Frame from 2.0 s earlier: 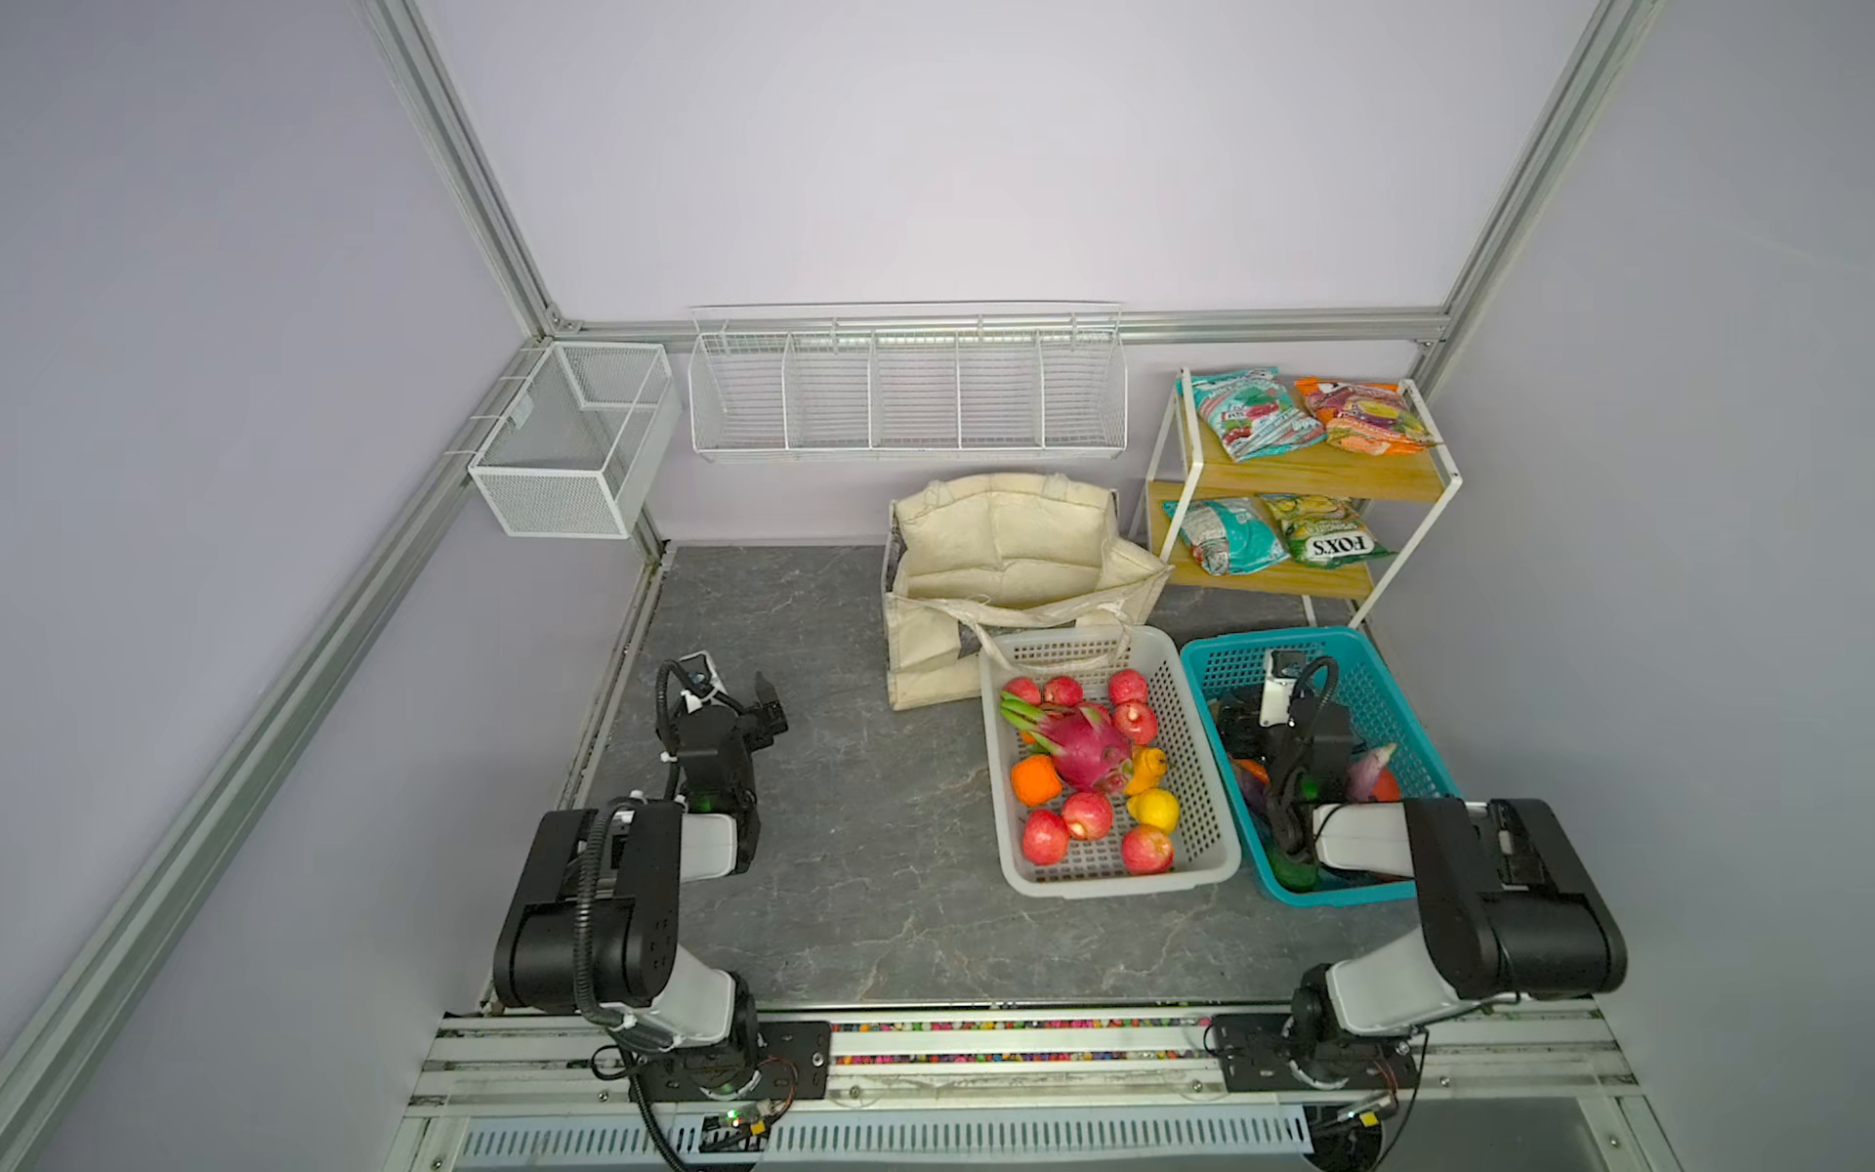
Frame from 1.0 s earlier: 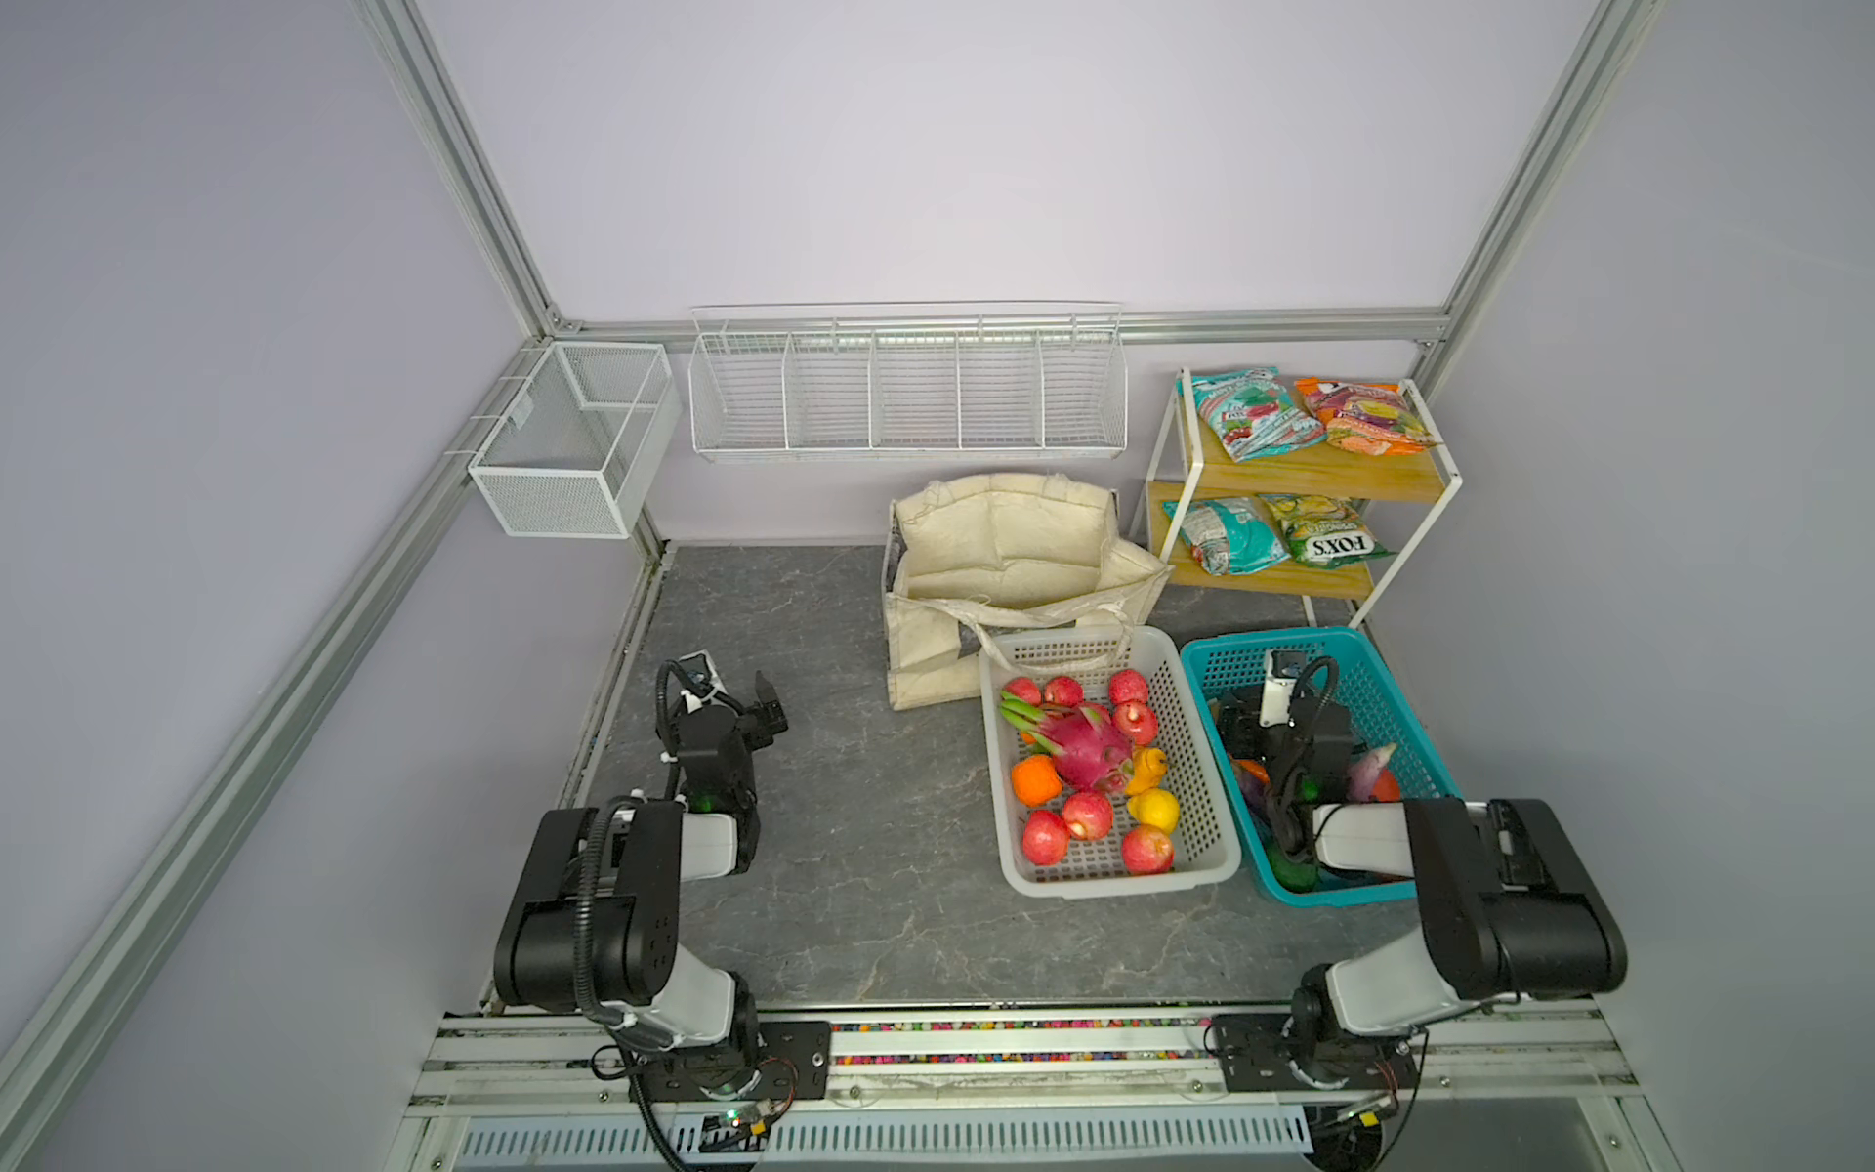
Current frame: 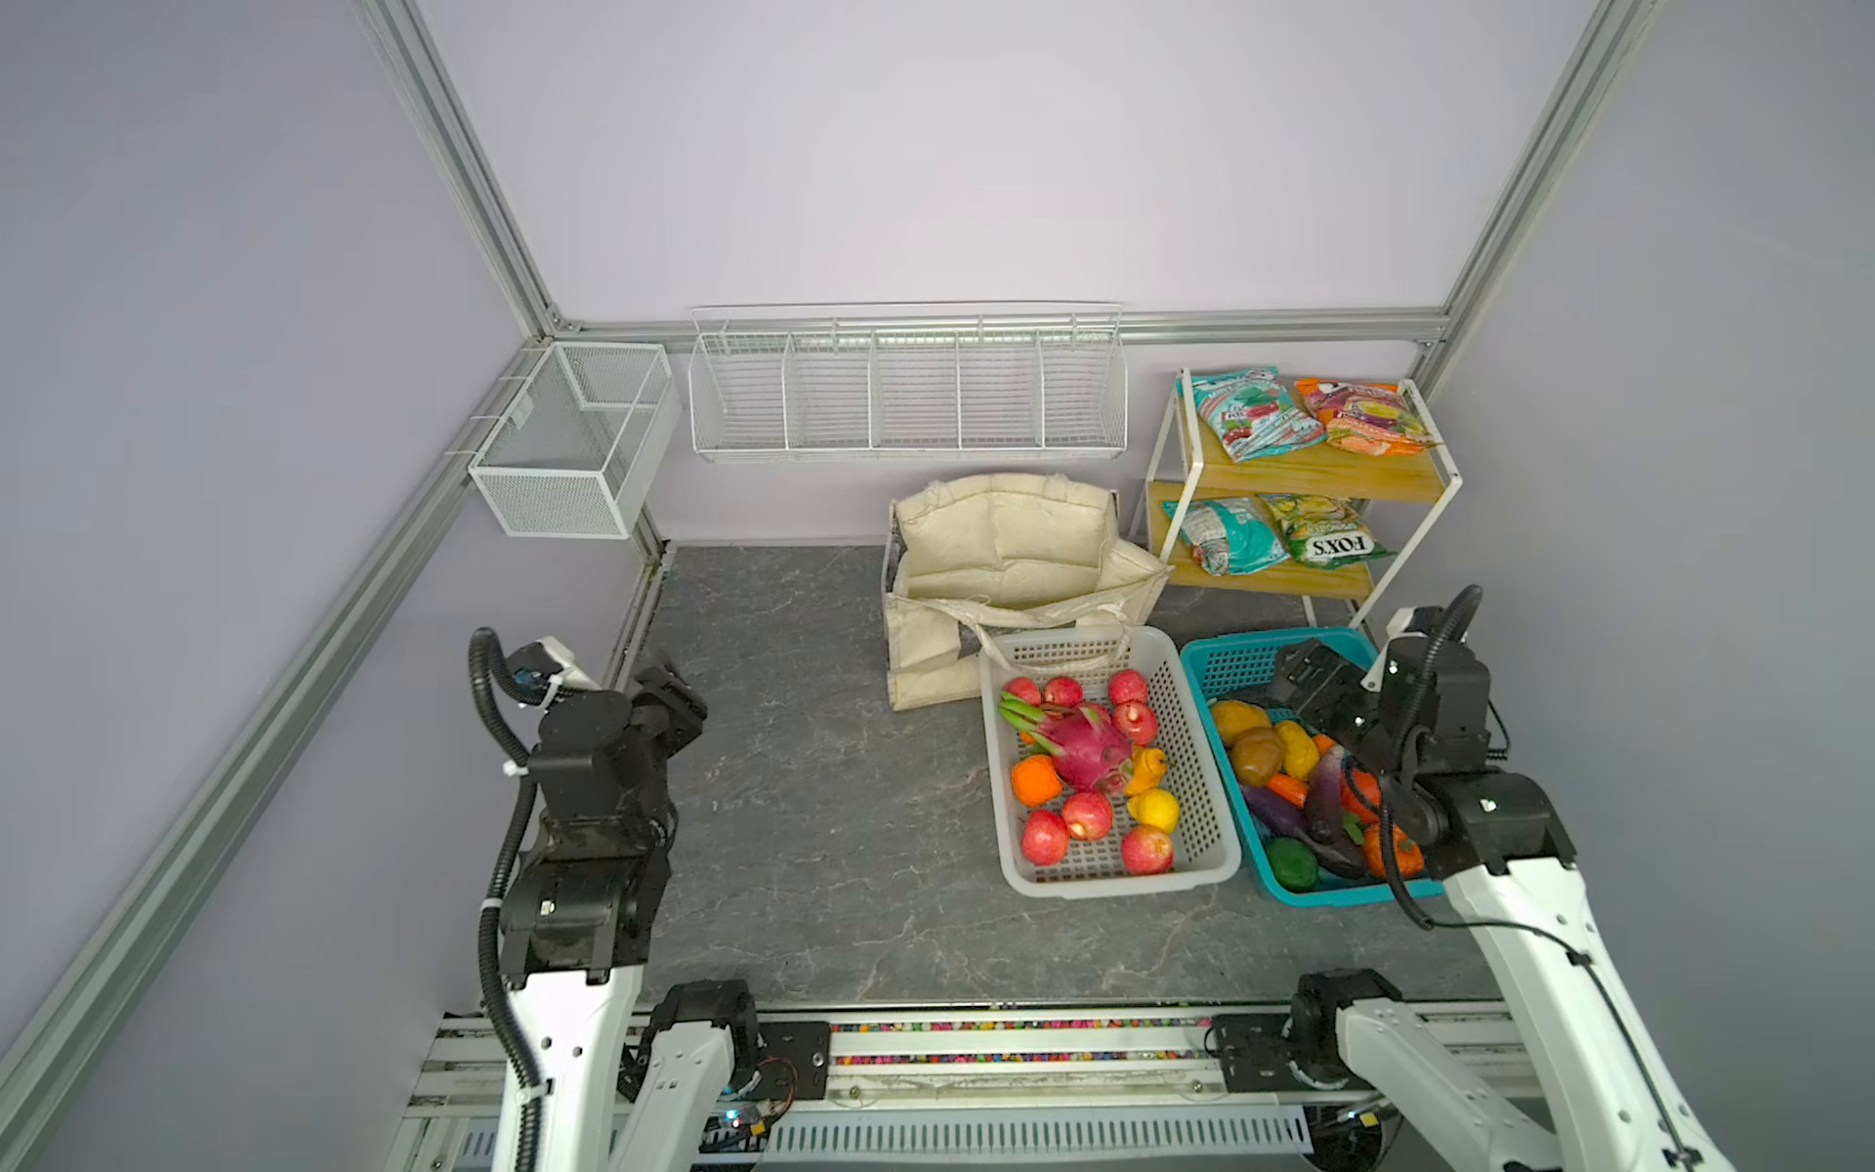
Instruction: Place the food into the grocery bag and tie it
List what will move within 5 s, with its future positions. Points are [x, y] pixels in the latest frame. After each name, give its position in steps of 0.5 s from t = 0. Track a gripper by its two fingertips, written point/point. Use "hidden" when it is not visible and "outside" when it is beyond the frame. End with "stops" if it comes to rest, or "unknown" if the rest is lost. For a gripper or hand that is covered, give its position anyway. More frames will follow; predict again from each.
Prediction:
cream canvas tote bag: [1011, 586] [1011, 586] [1011, 586] [1011, 586] [1000, 588] [917, 610] [880, 644] [878, 663] [875, 682] [873, 694] [853, 726]
robot's left gripper: [607, 699]/[664, 656] [746, 694]/[796, 661] [811, 552]/[883, 520] [880, 535]/[935, 518] [906, 541]/[912, 540] [807, 594]/[810, 592] [729, 708]/[783, 676] [675, 659]/[771, 632] [718, 619]/[799, 602] [779, 633]/[826, 622] [772, 672]/[776, 671]
robot's right gripper: [1281, 650]/[1350, 696] [1173, 673]/[1237, 712] [1089, 638]/[1151, 682] [1051, 606]/[1104, 656] [1042, 589]/[1072, 620] [983, 576]/[985, 578] [932, 626]/[935, 626] [939, 656]/[943, 656] [954, 672]/[961, 671] [960, 677]/[967, 677] [950, 660]/[958, 660]

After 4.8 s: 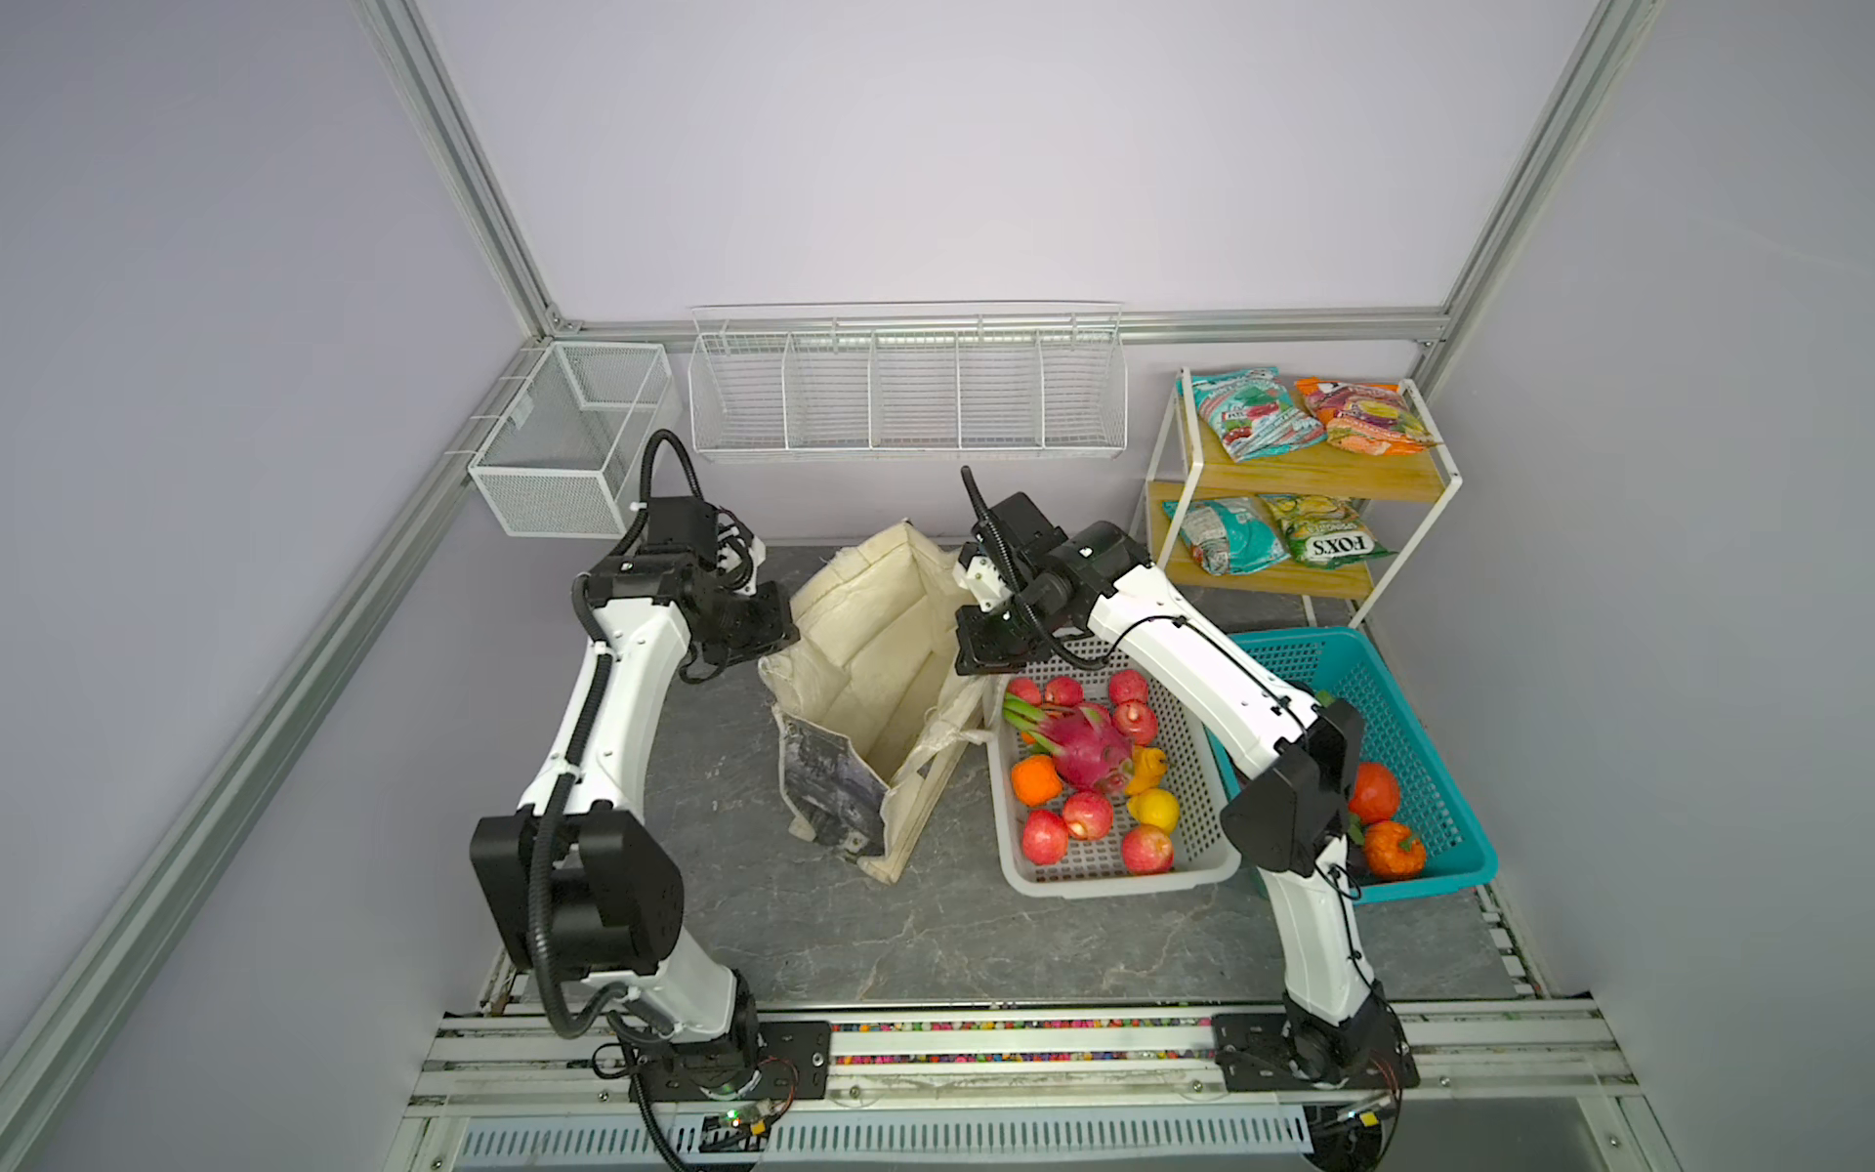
cream canvas tote bag: [873, 697] [829, 759] [823, 768] [819, 768] [826, 744] [841, 727] stops
robot's left gripper: [796, 637]/[800, 636] [741, 713]/[745, 711] [747, 730]/[751, 728] [748, 726]/[752, 724] [742, 710]/[746, 708] [727, 710]/[731, 708] [731, 709]/[735, 707] [732, 711]/[736, 709] [730, 711]/[735, 709] [729, 711]/[734, 709] [746, 710]/[750, 708]
robot's right gripper: [958, 670]/[965, 669] [943, 659]/[954, 658] [925, 732]/[983, 720] [880, 737]/[924, 732] [876, 688]/[879, 688] [968, 687]/[972, 686] [962, 683]/[989, 676] [952, 731]/[1020, 721] [951, 703]/[1015, 711] [943, 708]/[947, 709] [946, 676]/[950, 676]

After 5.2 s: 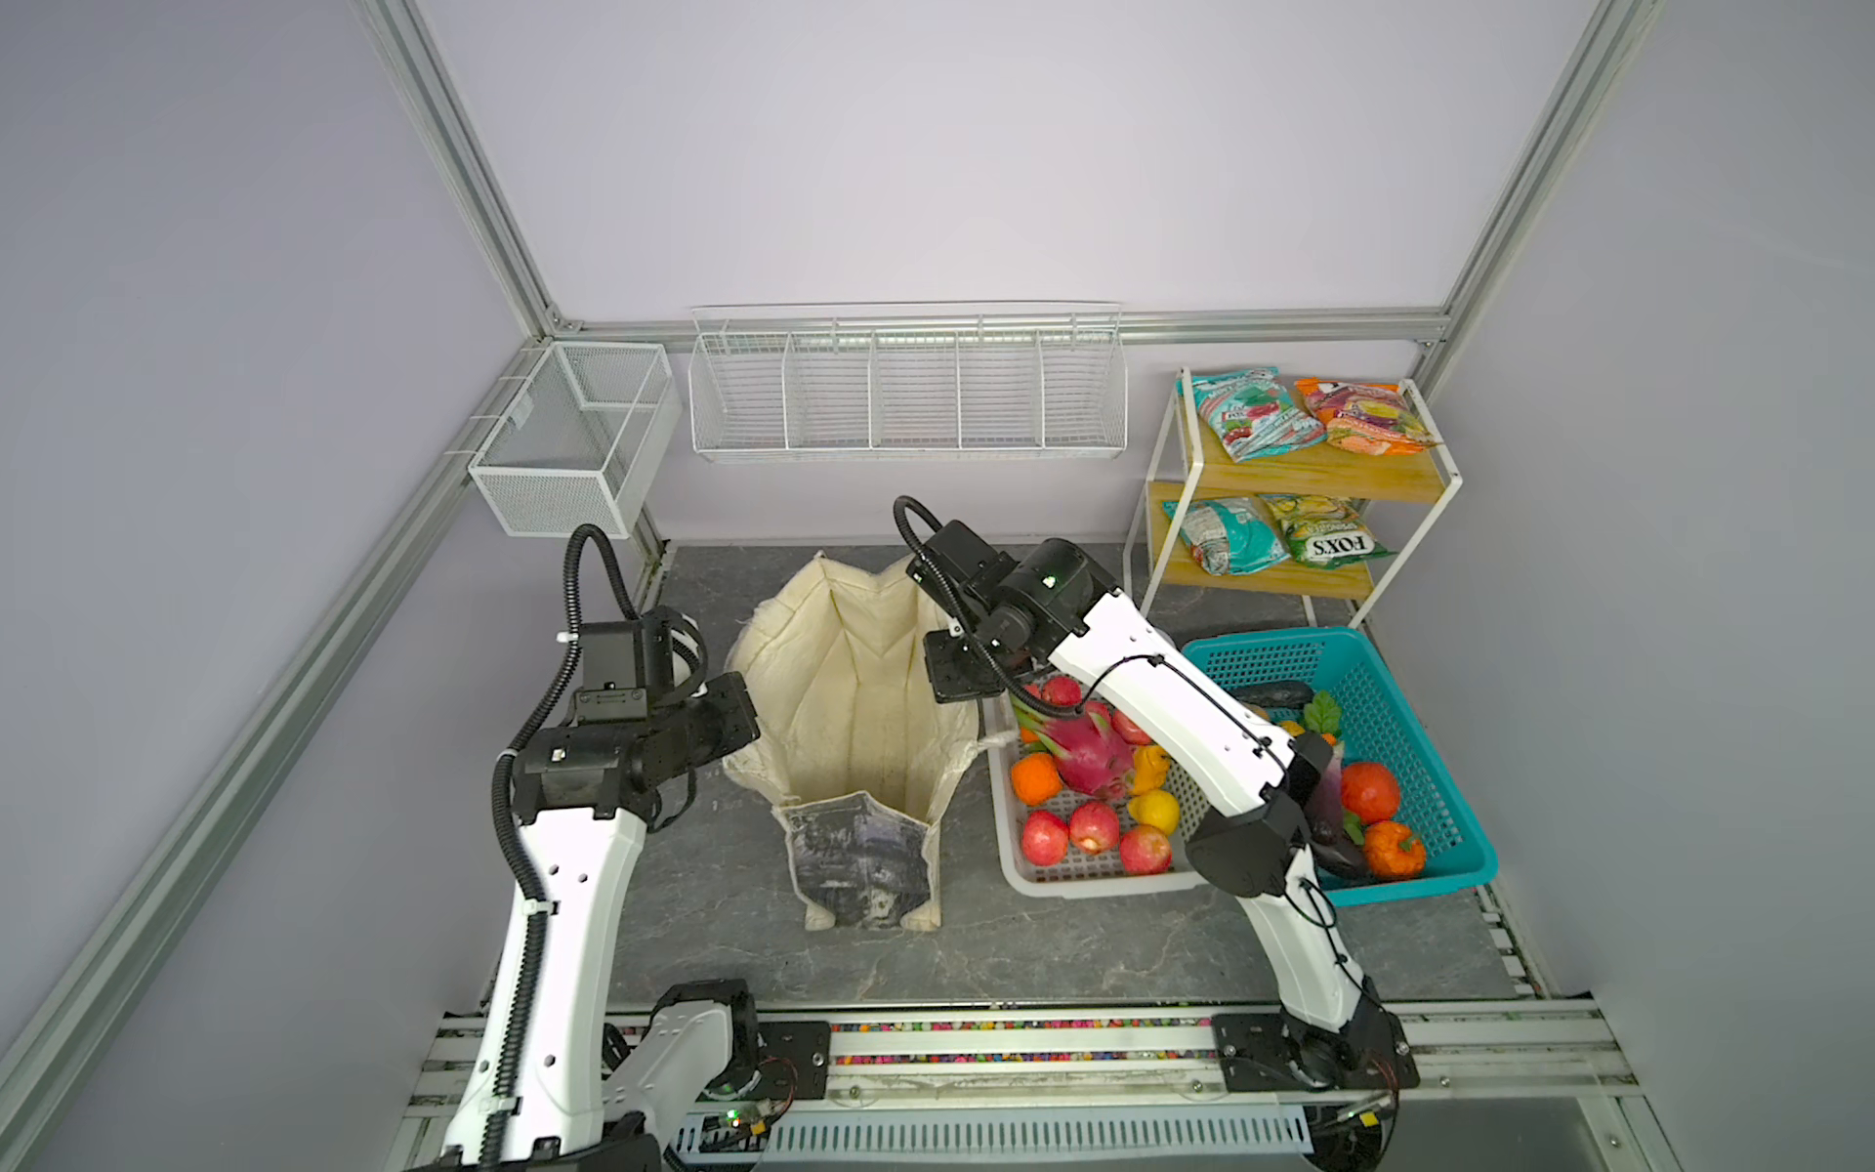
robot's left gripper: [745, 711]/[749, 709] [727, 715]/[732, 713] [703, 708]/[767, 681] [741, 696]/[746, 695] [714, 700]/[718, 698] stops
robot's right gripper: [956, 682]/[959, 682] [993, 672]/[997, 671] [983, 679]/[986, 678] [974, 678]/[978, 677] [969, 676]/[990, 671] [938, 668]/[1012, 649] [1076, 729]/[1131, 672] [1079, 791]/[1118, 734] [1065, 776]/[1100, 722] [1070, 762]/[1103, 707] [1095, 791]/[1122, 735]

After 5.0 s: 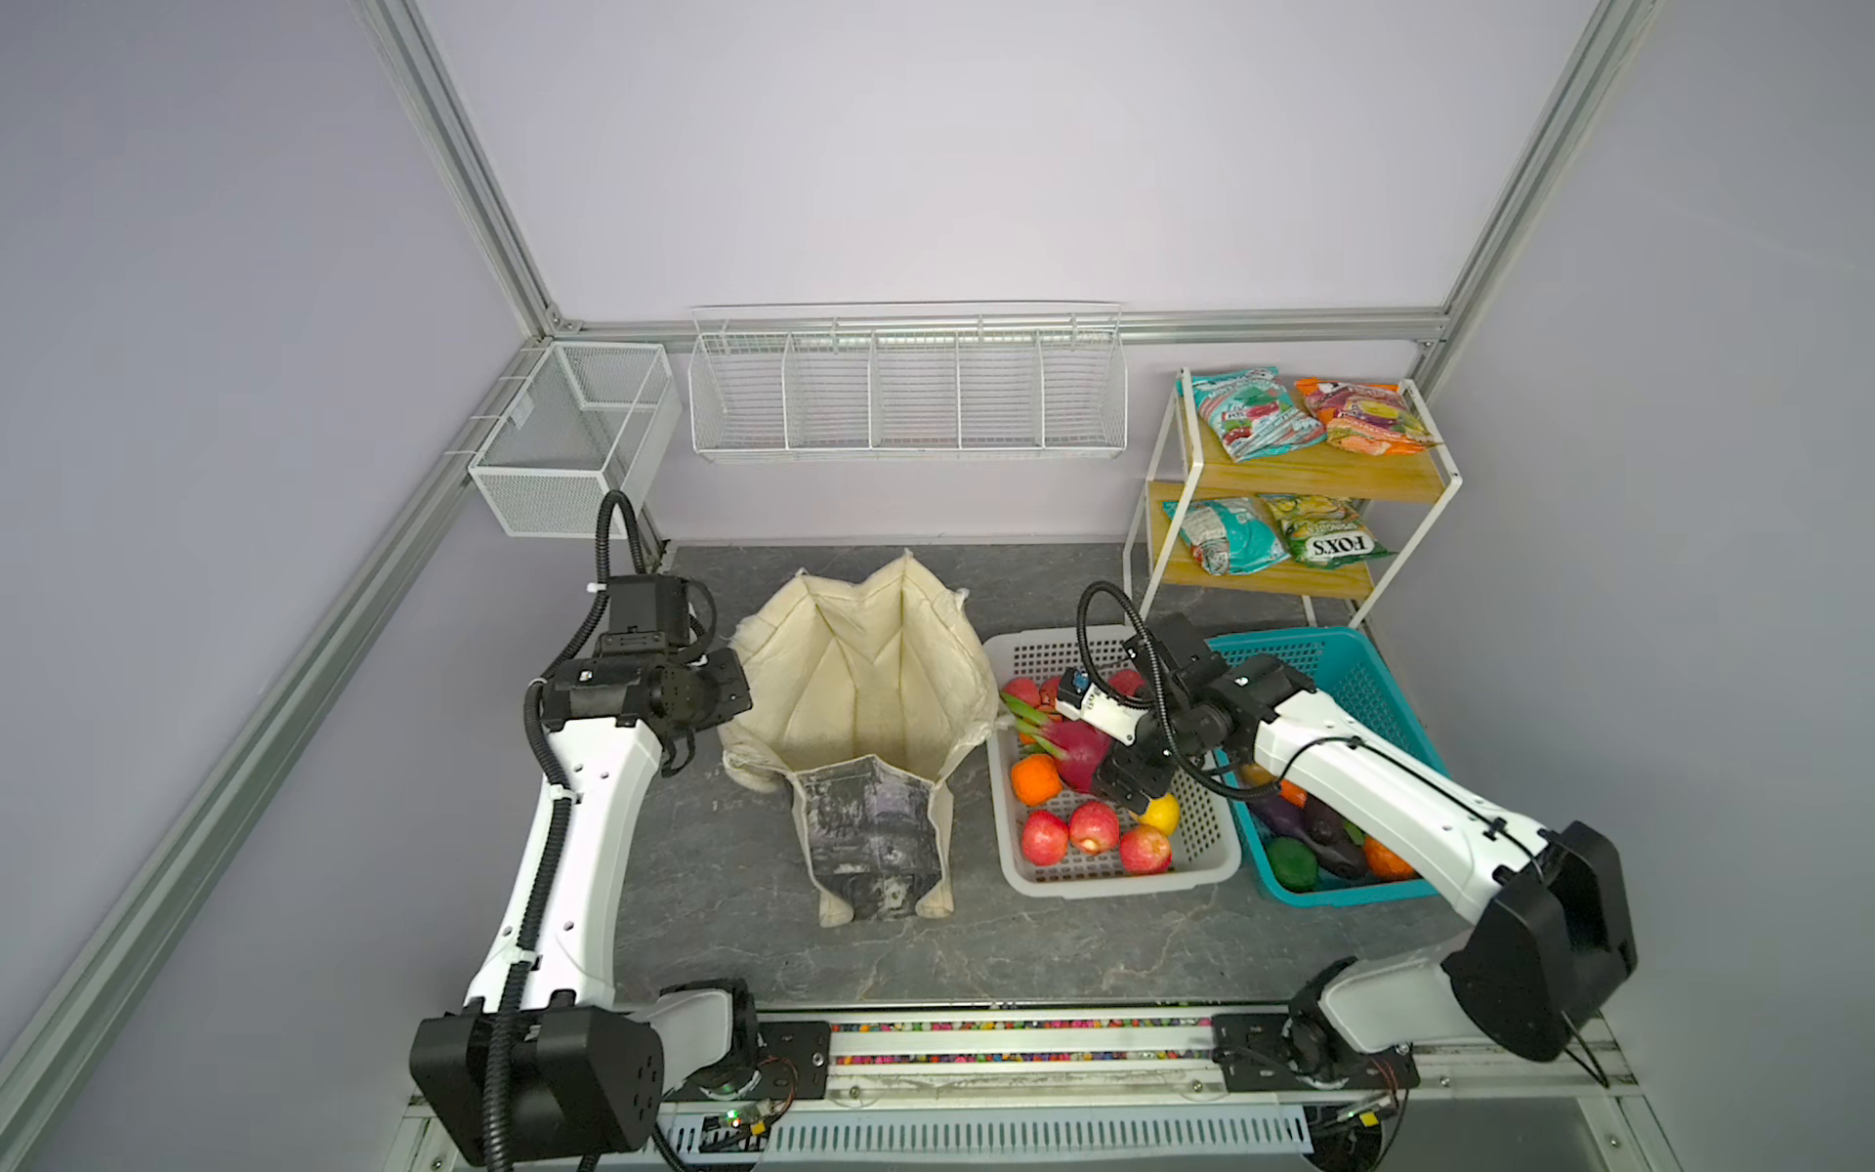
pink dragon fruit: [1069, 744] [1066, 744] [1066, 744] [1066, 741] [1066, 747] [1087, 709] [1033, 663] [934, 653] [866, 658] [861, 708] [855, 718]
robot's right gripper: [1095, 791]/[1122, 735] [1091, 782]/[1116, 729] [1093, 787]/[1117, 739] [1083, 790]/[1112, 737] [1089, 793]/[1114, 748] [1103, 761]/[1135, 714] [1083, 705]/[1119, 649] [956, 709]/[983, 645] [891, 698]/[913, 639] [905, 747]/[923, 693] [900, 753]/[915, 698]

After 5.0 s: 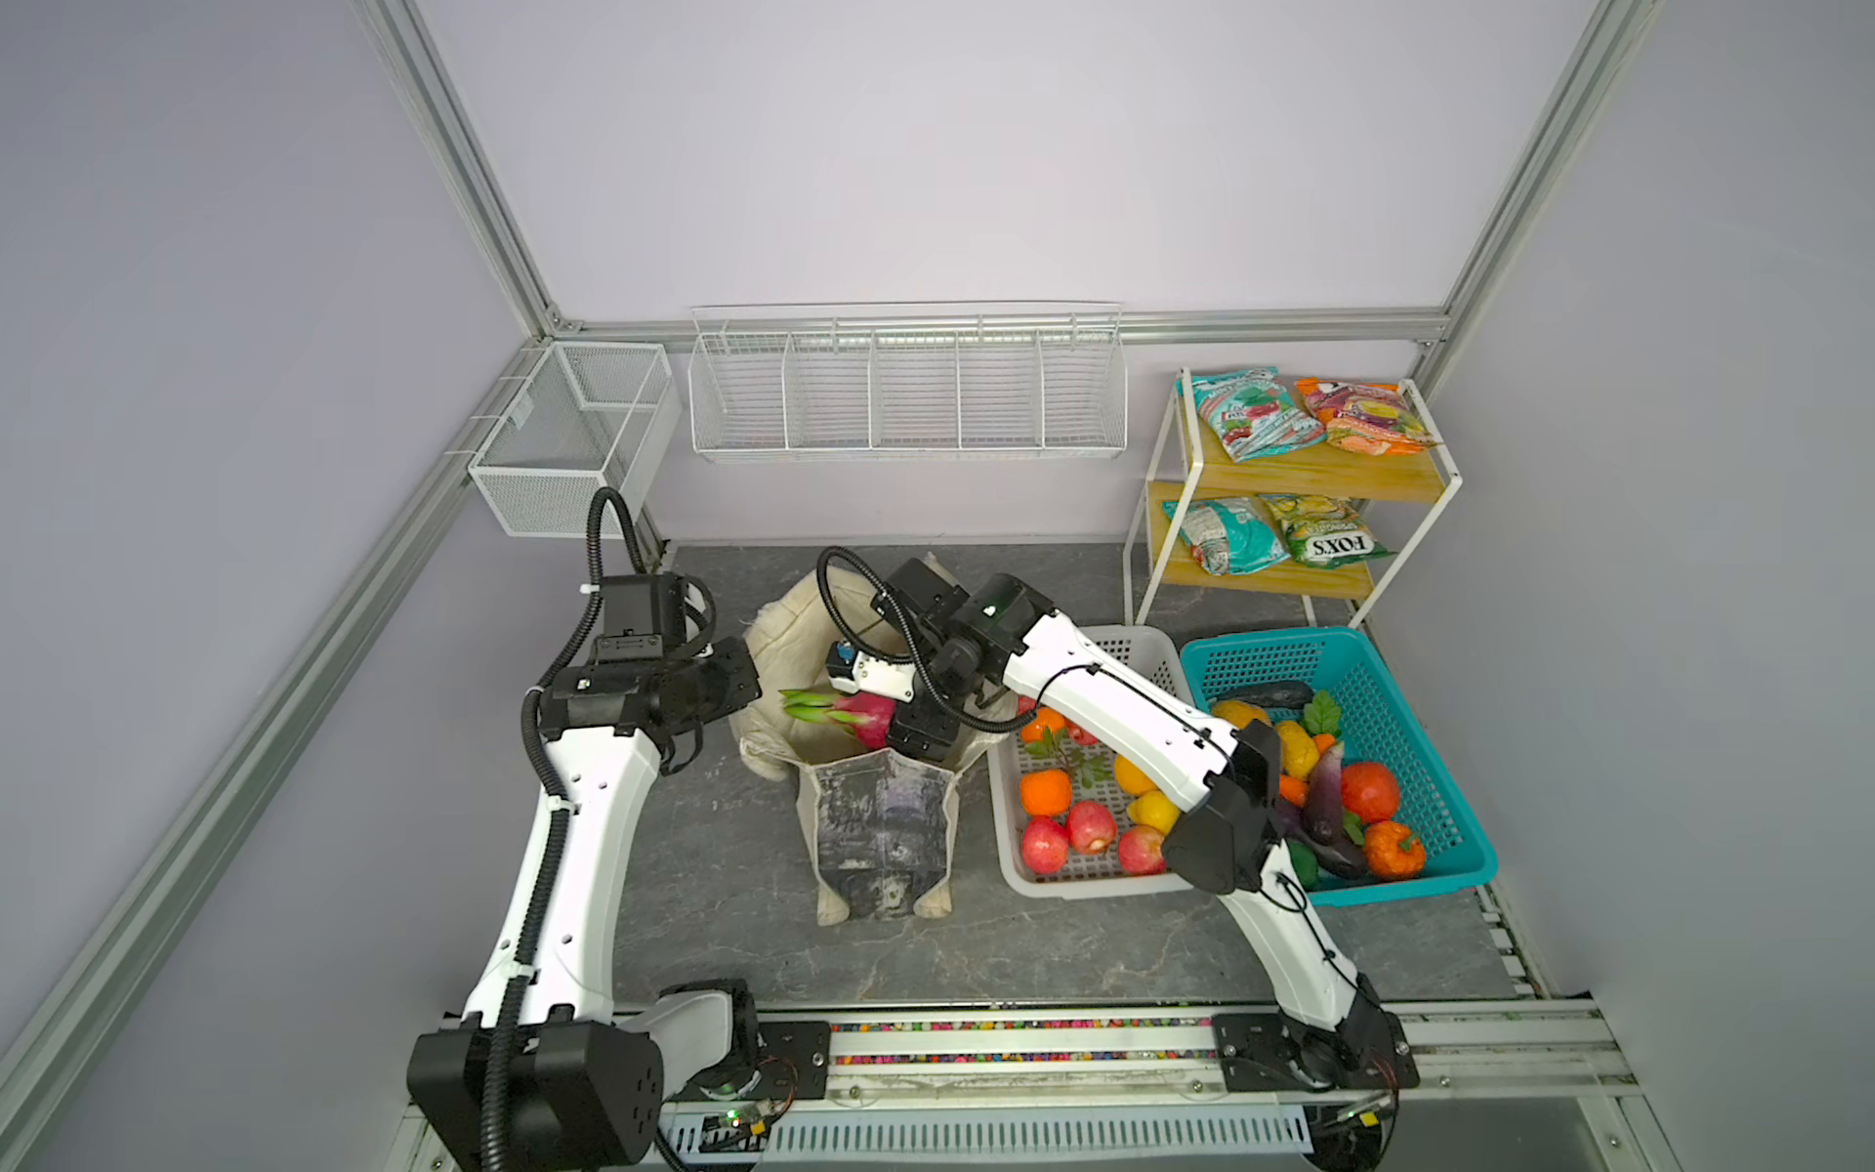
pink dragon fruit: [855, 718] [848, 735] [844, 745] [845, 751] [856, 756] stops
robot's right gripper: [900, 753]/[915, 698] [891, 777]/[905, 724] [886, 799]/[900, 739] [882, 794]/[899, 734] [868, 724]/[897, 653] [949, 627]/[1014, 572] [1114, 675]/[1194, 667] [1086, 738]/[1164, 737] [1102, 746]/[1180, 743] [1105, 752]/[1178, 741] [1099, 761]/[1168, 747]

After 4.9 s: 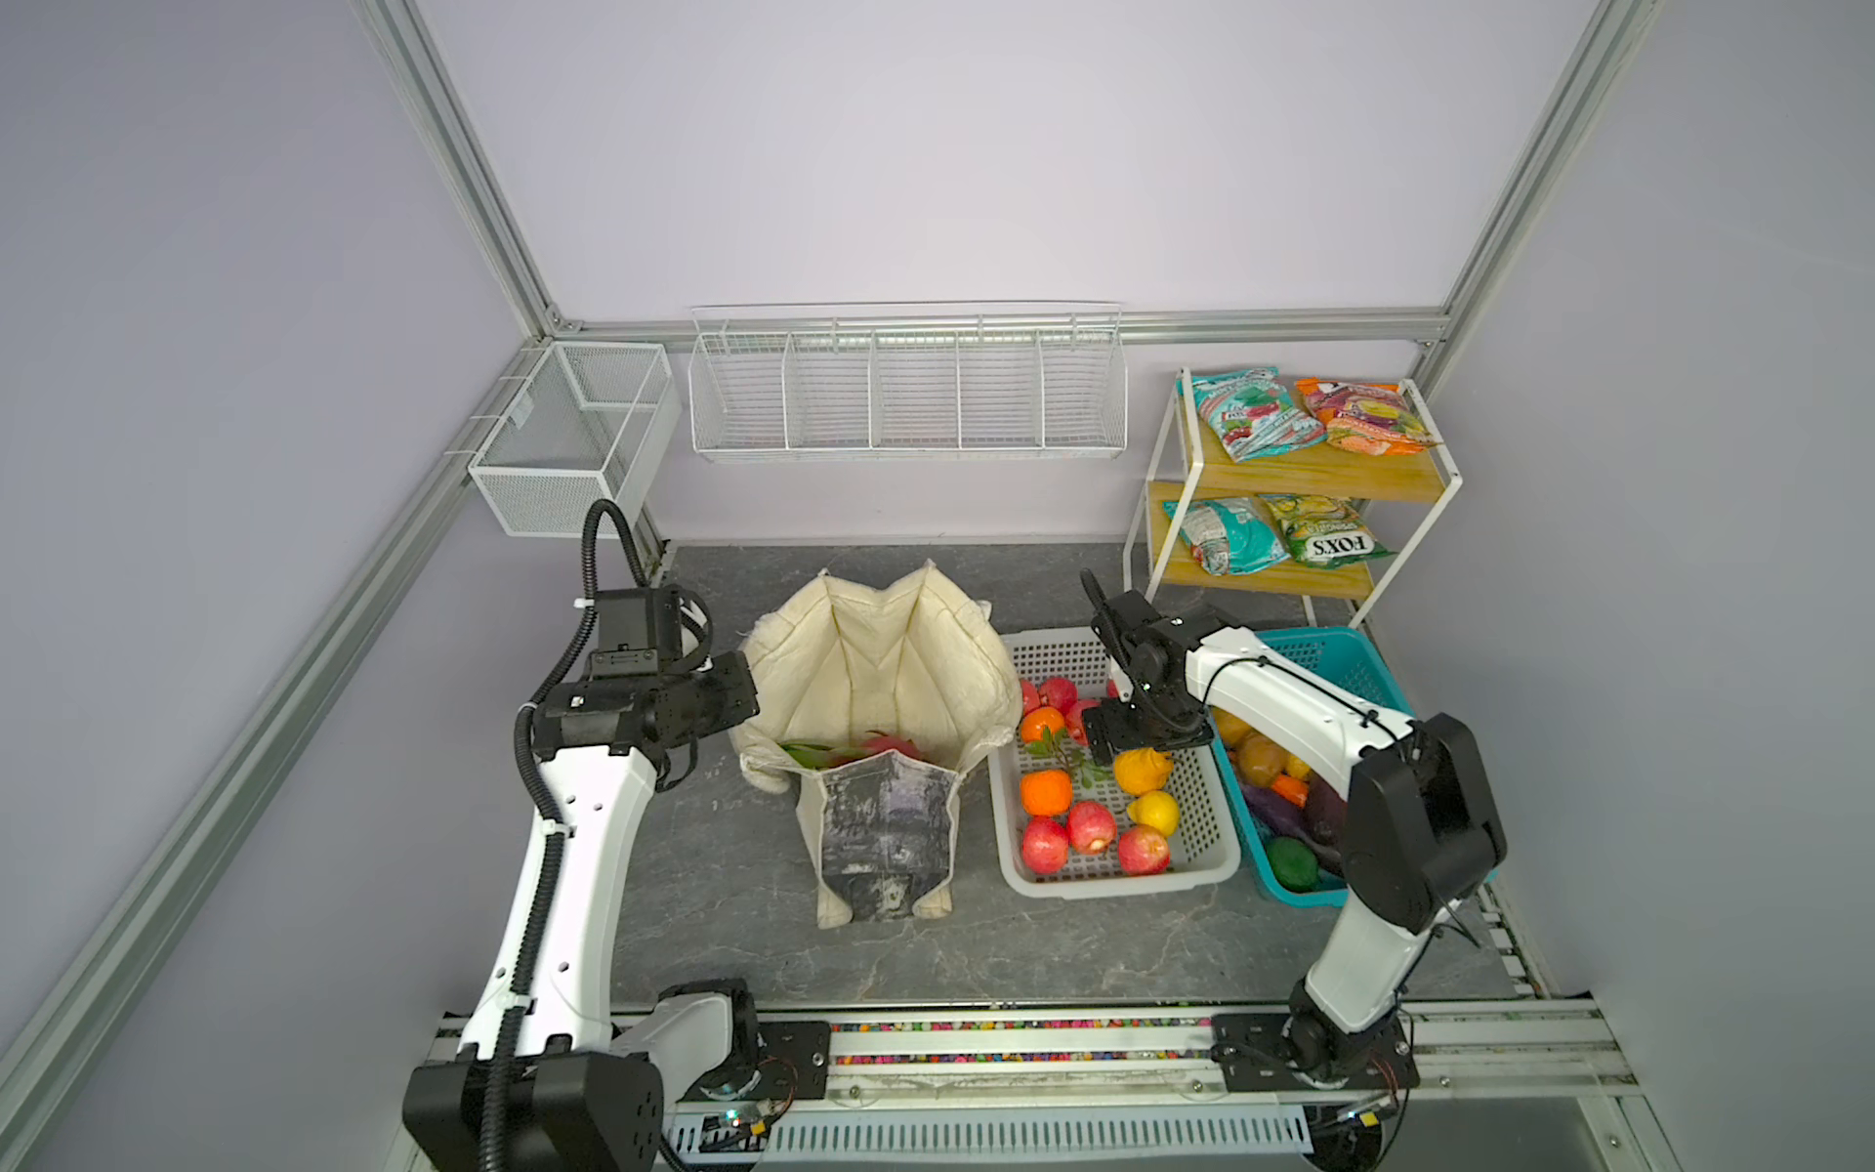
yellow-orange ridged fruit: [1143, 771] [1130, 773] [1130, 771] [1131, 773] [1131, 776] [1131, 776] [1138, 765] hidden [1005, 648] hidden hidden
robot's right gripper: [1100, 760]/[1170, 745] [1094, 769]/[1154, 759] [1108, 766]/[1177, 753] [1099, 770]/[1168, 759] [1096, 780]/[1162, 772] [1103, 780]/[1153, 775] [1109, 774]/[1156, 769] [1106, 699]/[1157, 692] [1003, 648]/[1056, 632] [890, 700]/[937, 680] [852, 717]/[894, 694]

